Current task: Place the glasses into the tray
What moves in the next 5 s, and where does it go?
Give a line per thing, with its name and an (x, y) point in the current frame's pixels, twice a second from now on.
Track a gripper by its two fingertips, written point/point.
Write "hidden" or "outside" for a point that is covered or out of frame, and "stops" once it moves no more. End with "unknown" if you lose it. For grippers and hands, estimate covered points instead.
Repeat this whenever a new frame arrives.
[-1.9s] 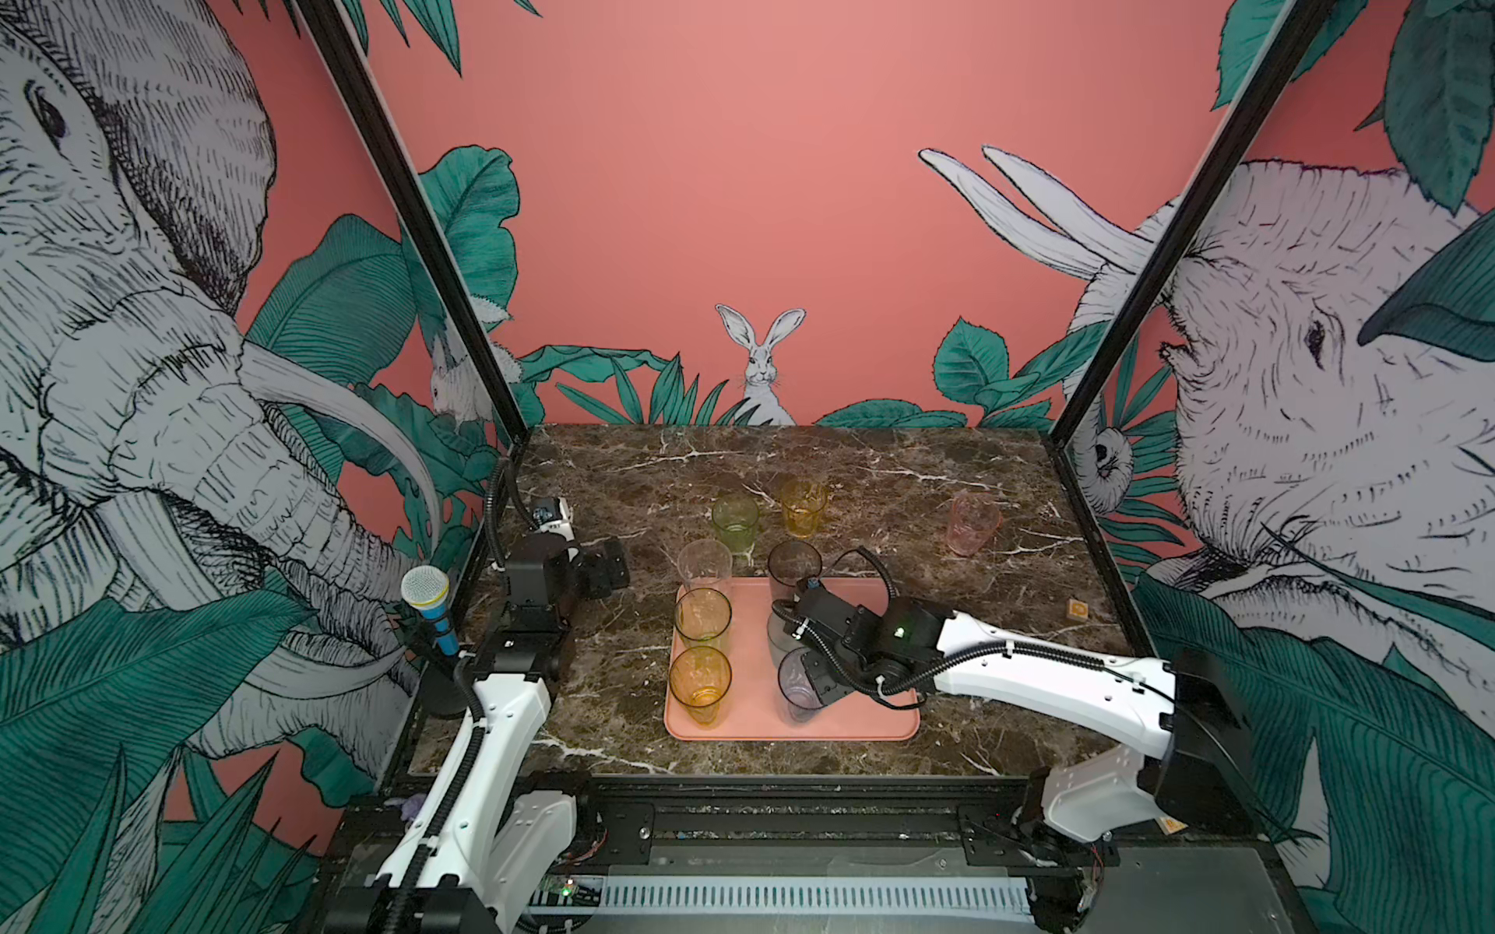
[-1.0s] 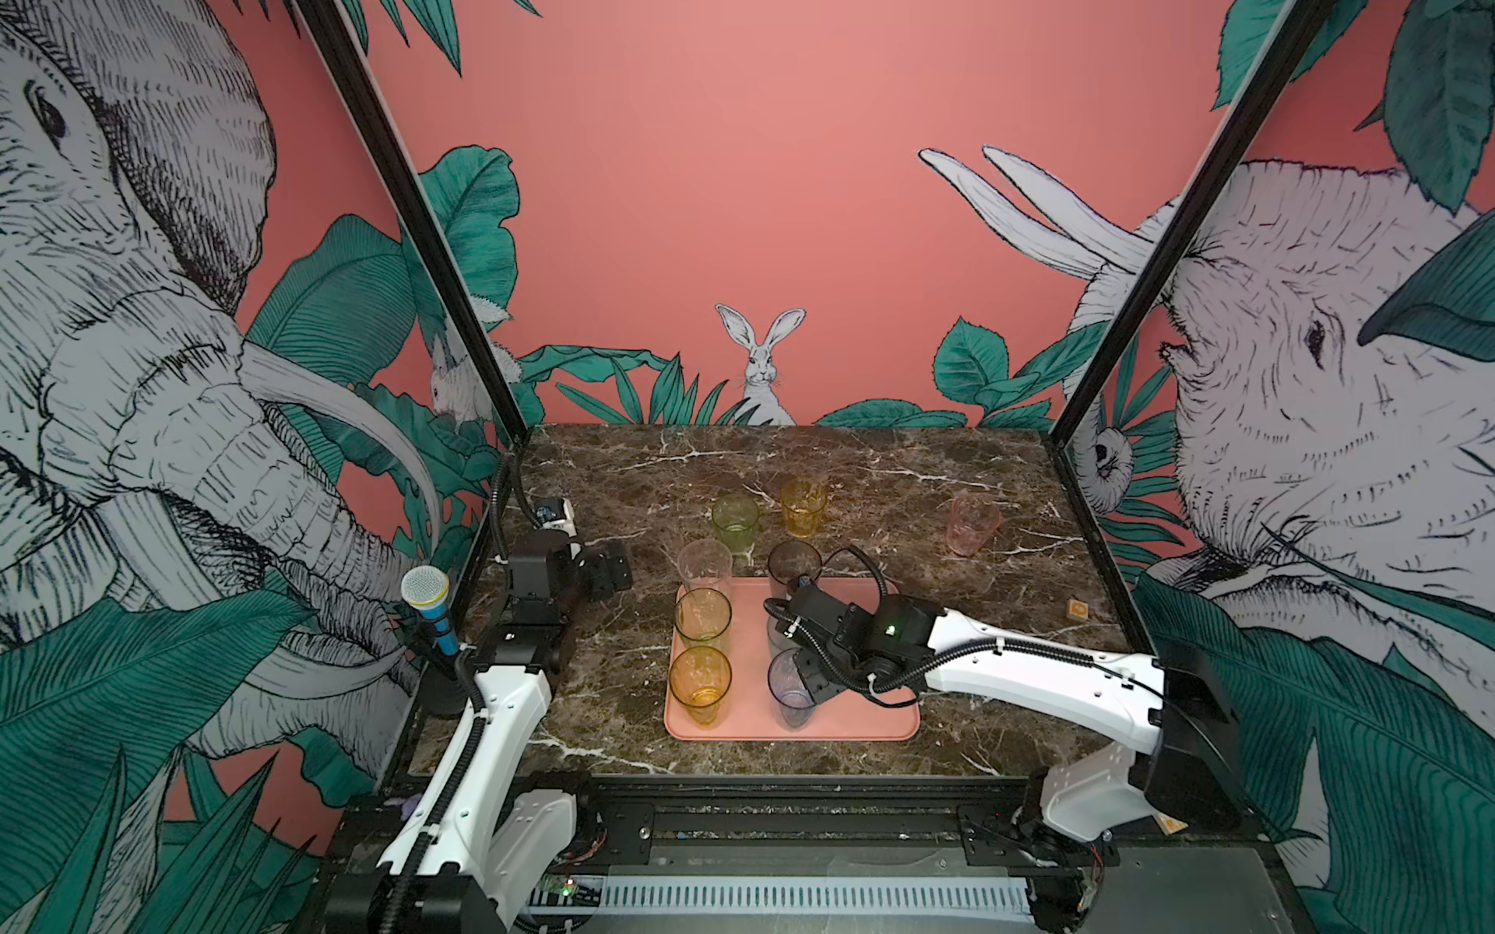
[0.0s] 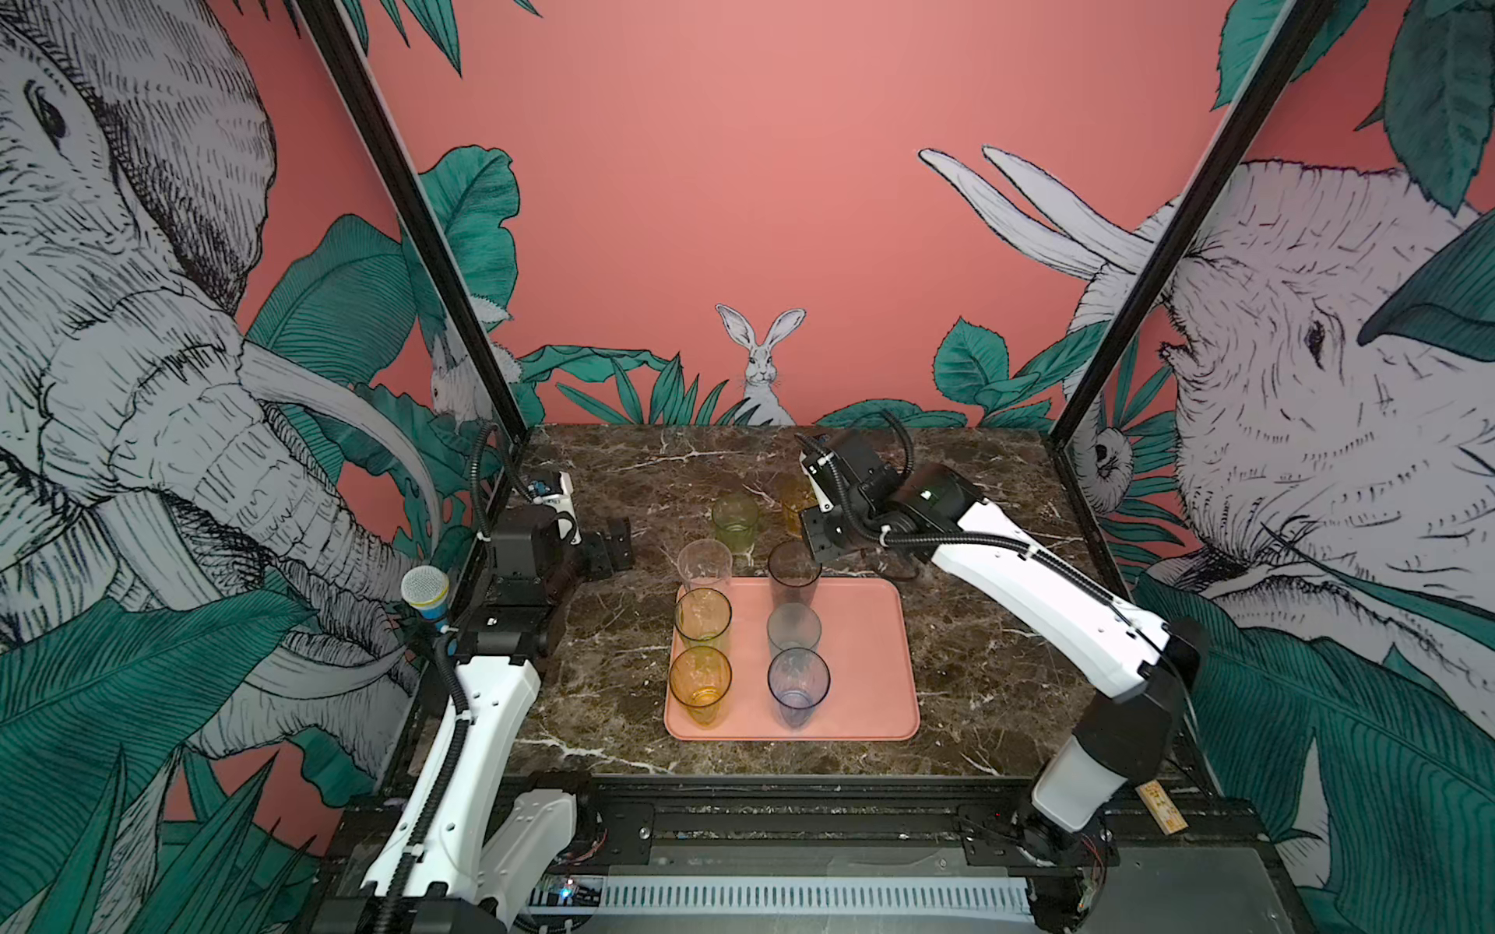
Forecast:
short green glass: (736, 523) (736, 523) (736, 523) (736, 523) (736, 523) (736, 523) (735, 520) (734, 517) (733, 514) (752, 480) (784, 461)
left gripper: (626, 523)/(631, 565) (627, 531)/(631, 573) (628, 539)/(633, 581) (630, 541)/(633, 583) (631, 542)/(633, 585) (631, 544)/(633, 586) (630, 546)/(632, 588) (629, 549)/(632, 591) stops
right gripper: (808, 546)/(825, 560) (785, 507)/(801, 516) (764, 495)/(778, 504) (754, 500)/(768, 511) (748, 506)/(761, 517) (744, 512)/(758, 522) (744, 510)/(757, 519) (744, 505)/(757, 514) (745, 500)/(757, 509) (768, 473)/(779, 486) (804, 460)/(813, 474)

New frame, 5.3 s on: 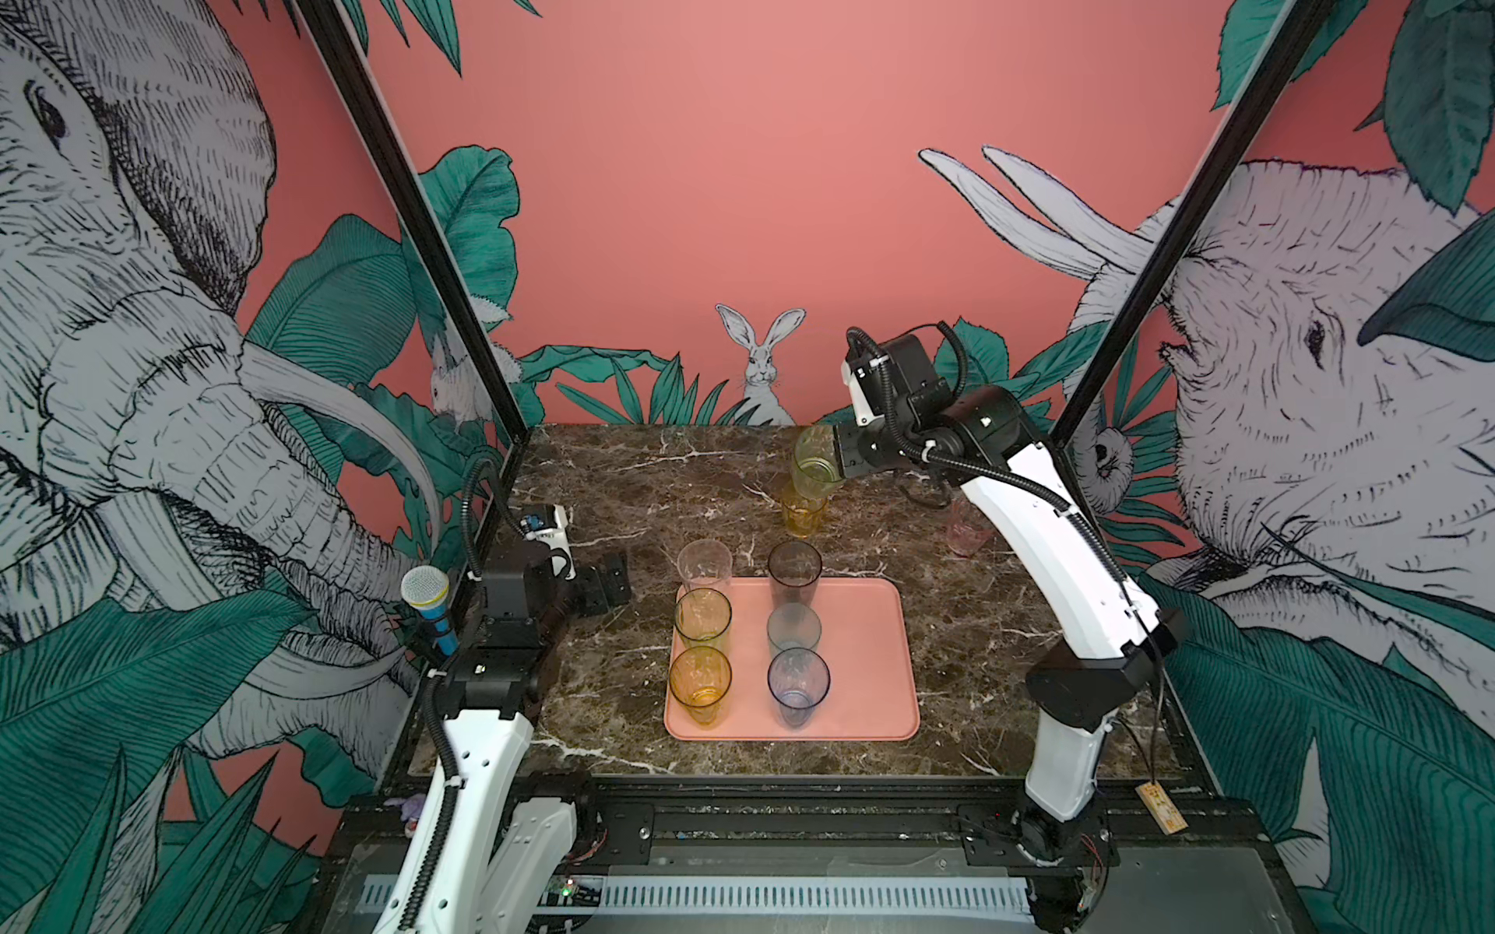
short green glass: (815, 462) (869, 497) (881, 560) (869, 575) (861, 587) (860, 594) stops
right gripper: (836, 462)/(846, 476) (888, 500)/(897, 516) (895, 558)/(904, 574) (883, 574)/(892, 589) (874, 586)/(884, 600) (871, 590)/(883, 604) (869, 581)/(881, 595) (864, 552)/(875, 566) (858, 522)/(870, 536) (844, 507)/(856, 521) (828, 497)/(840, 509)

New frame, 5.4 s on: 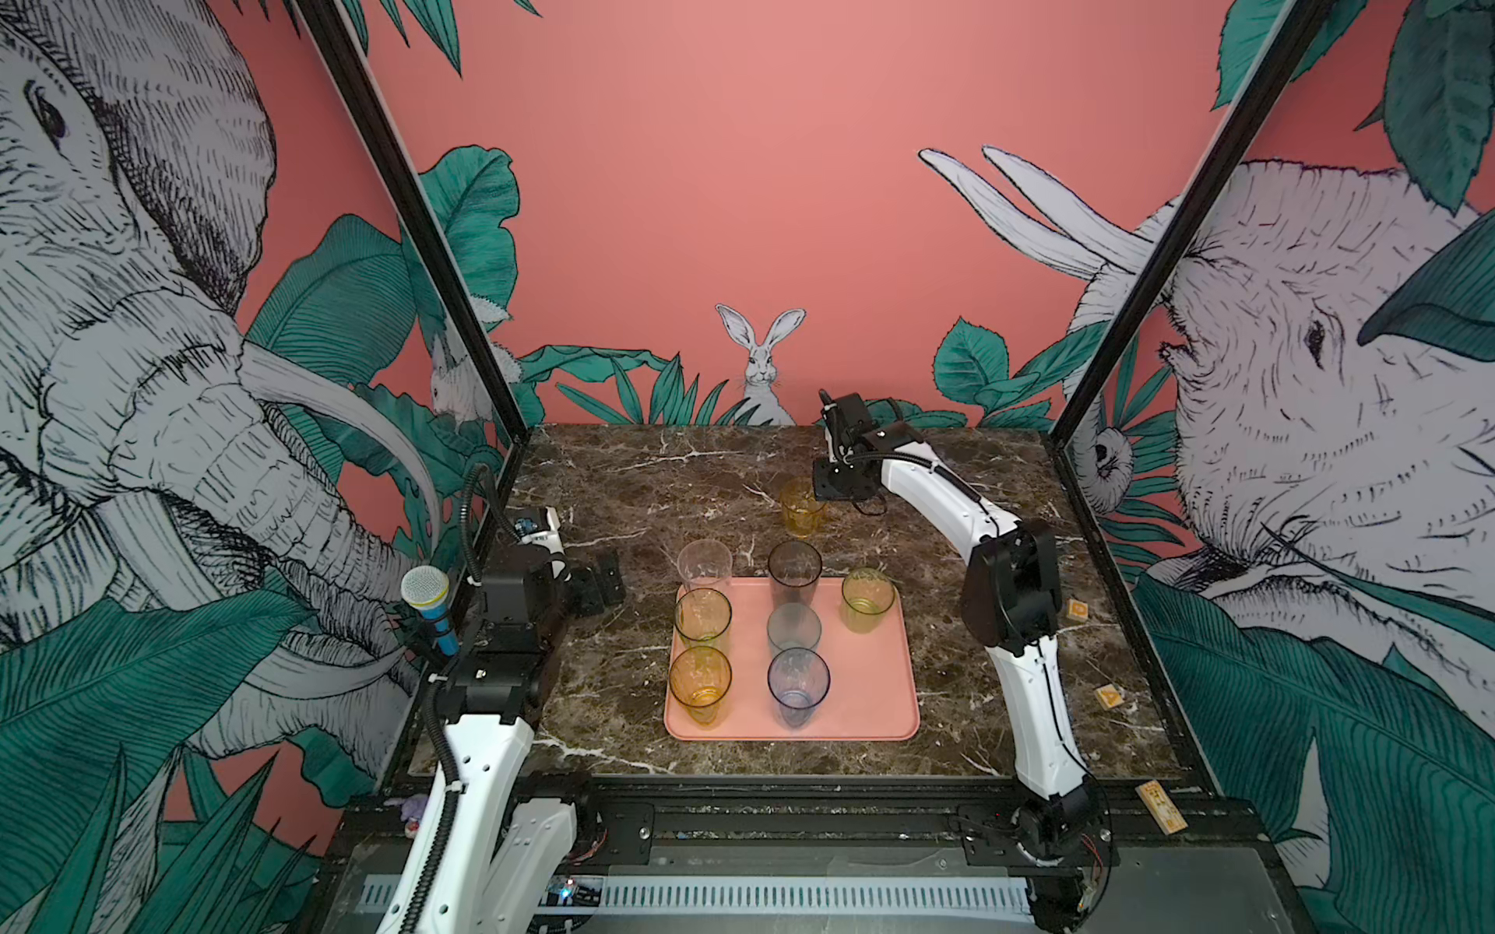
short amber glass: (804, 504) (804, 504) (804, 504) (805, 504) (816, 495) (845, 490) (884, 508) (902, 553) (903, 612) (896, 650) (878, 653)
right gripper: (815, 488)/(827, 500) (813, 491)/(825, 502) (812, 493)/(823, 505) (814, 495)/(826, 507) (827, 488)/(838, 500) (860, 482)/(869, 496) (903, 505)/(912, 521) (921, 556)/(931, 574) (919, 619)/(930, 638) (910, 657)/(920, 677) (891, 657)/(901, 675)

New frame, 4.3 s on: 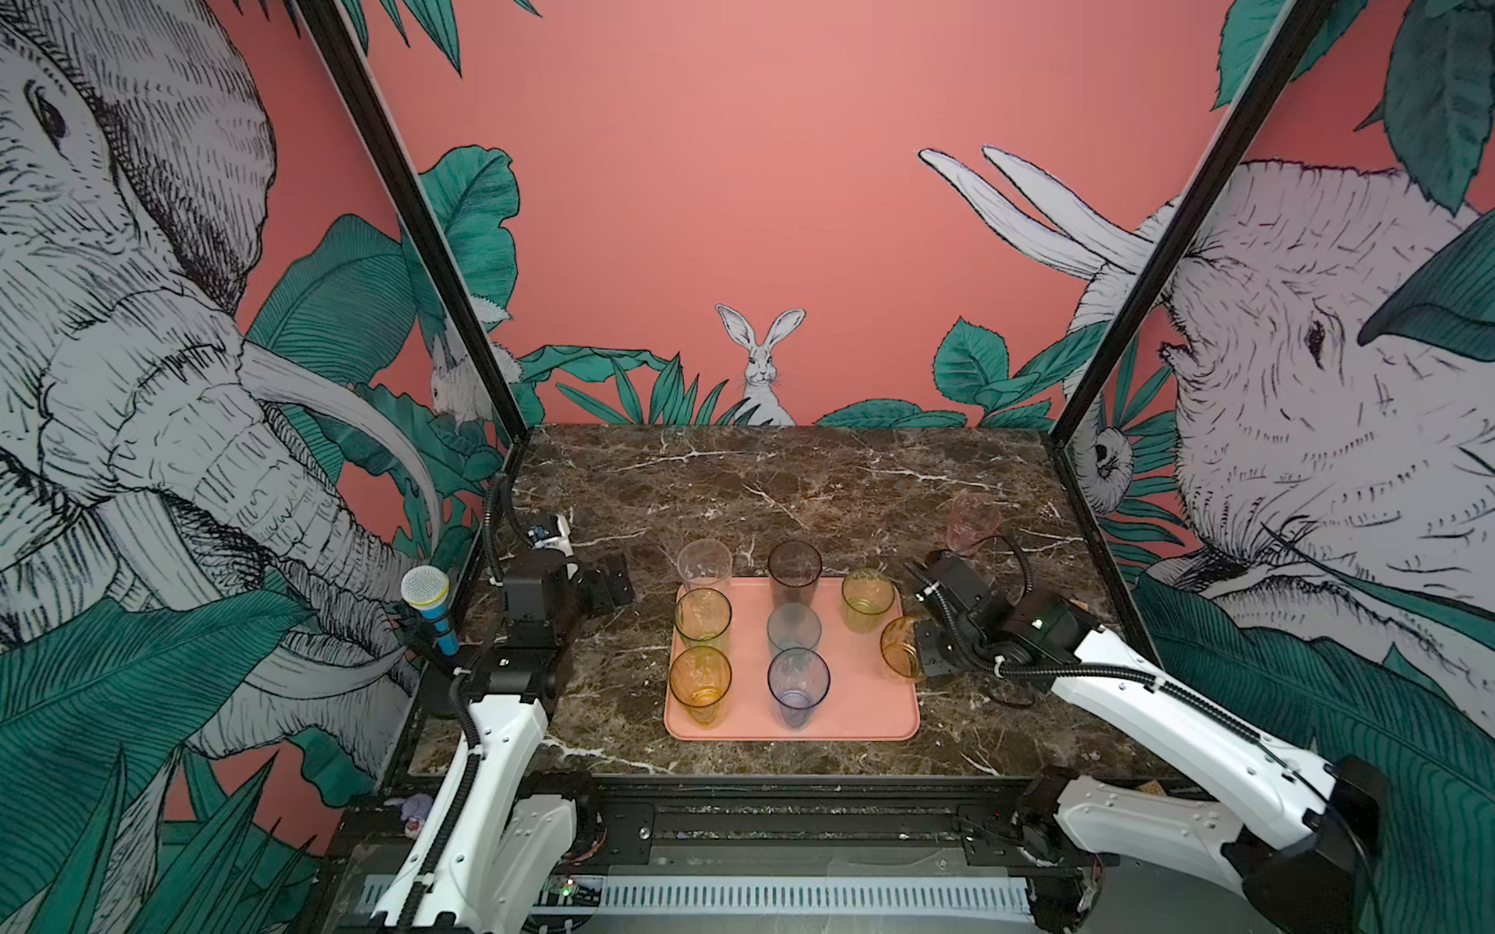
short amber glass: (904, 647) (883, 654) stops
right gripper: (918, 656)/(930, 677) (897, 658)/(906, 677) (883, 654)/(892, 672) (880, 654)/(889, 671) (879, 652)/(889, 668) (881, 646)/(890, 662) (896, 615)/(905, 633) (922, 559)/(929, 577) (942, 536)/(951, 553) (960, 524)/(971, 538) (977, 512)/(991, 524)

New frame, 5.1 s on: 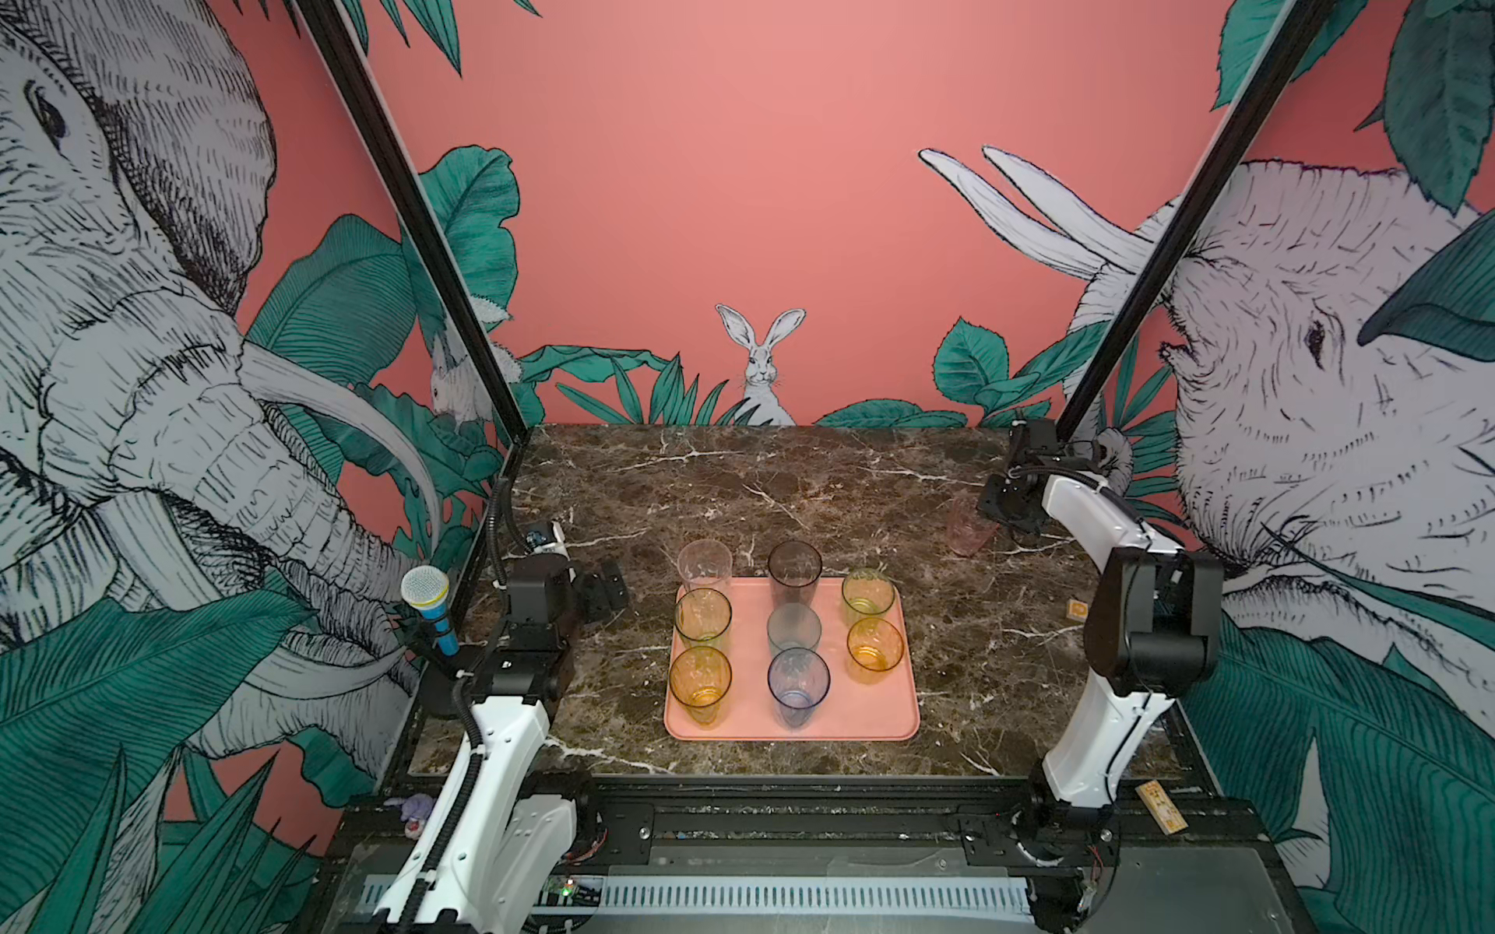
short pink glass: (967, 523) (967, 523) (967, 523) (967, 523) (971, 522) (981, 535) (981, 580) (981, 641) (964, 674) (944, 696) (902, 700)
right gripper: (981, 509)/(995, 521) (978, 509)/(992, 522) (975, 510)/(989, 523) (974, 513)/(987, 524) (982, 515)/(994, 528) (997, 532)/(1007, 548) (1007, 582)/(1015, 602) (1015, 645)/(1020, 670) (994, 677)/(1001, 701) (967, 696)/(976, 722) (918, 703)/(930, 724)

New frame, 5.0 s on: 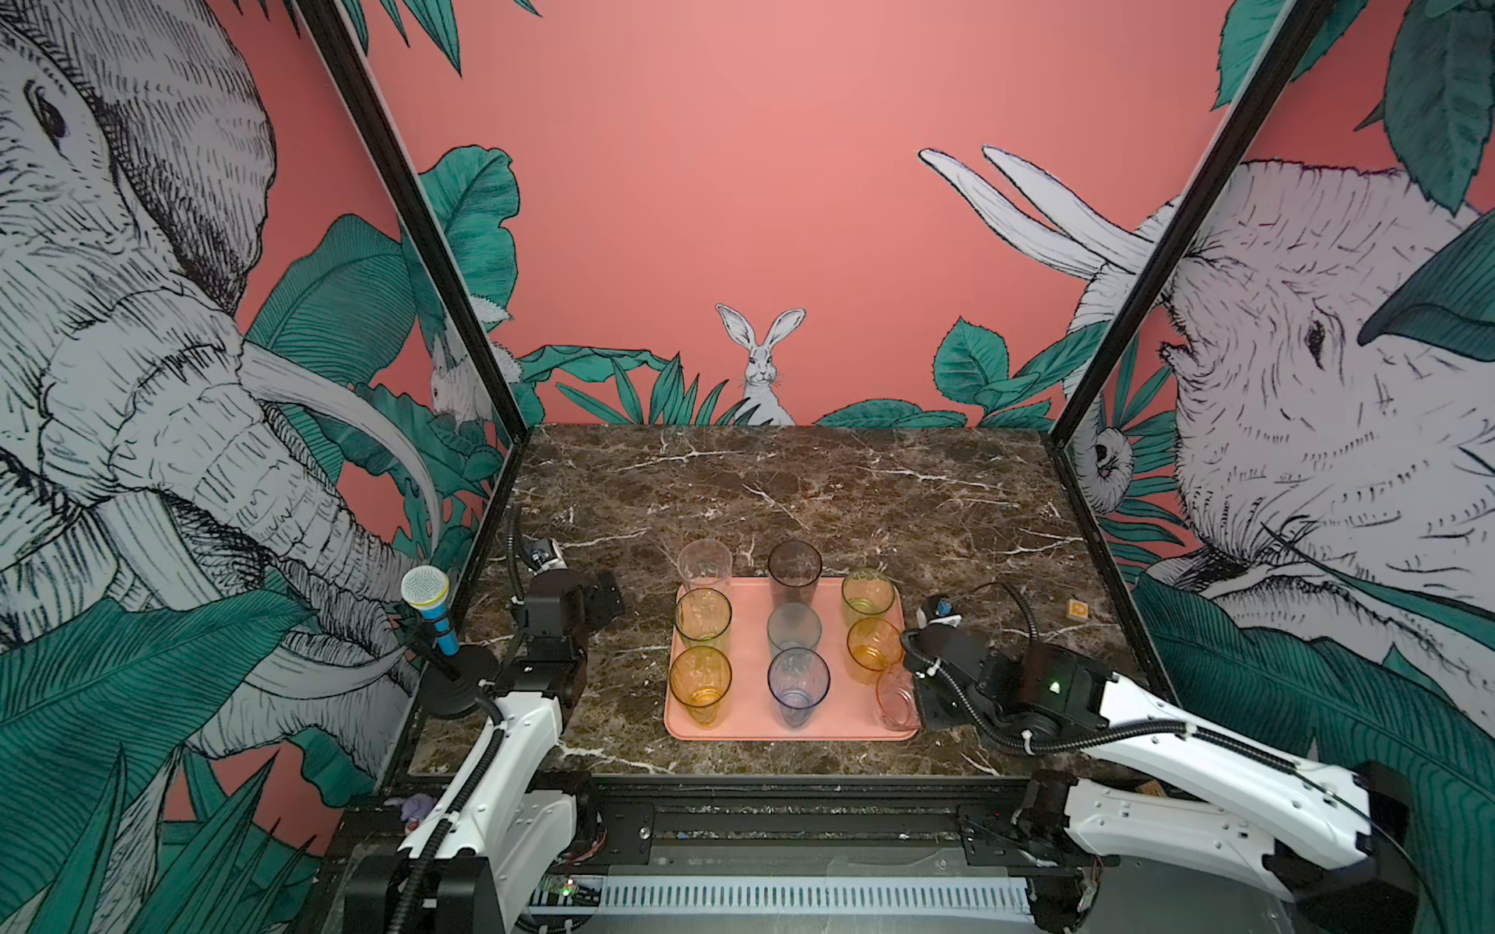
right gripper: (918, 703)/(930, 724) (906, 710)/(916, 731) (901, 711)/(911, 732) (892, 710)/(904, 728) (887, 708)/(899, 726) (883, 707)/(895, 725) (886, 696)/(898, 714) (912, 642)/(920, 664) (940, 562)/(945, 590) (950, 552)/(959, 580) (965, 563)/(972, 593)

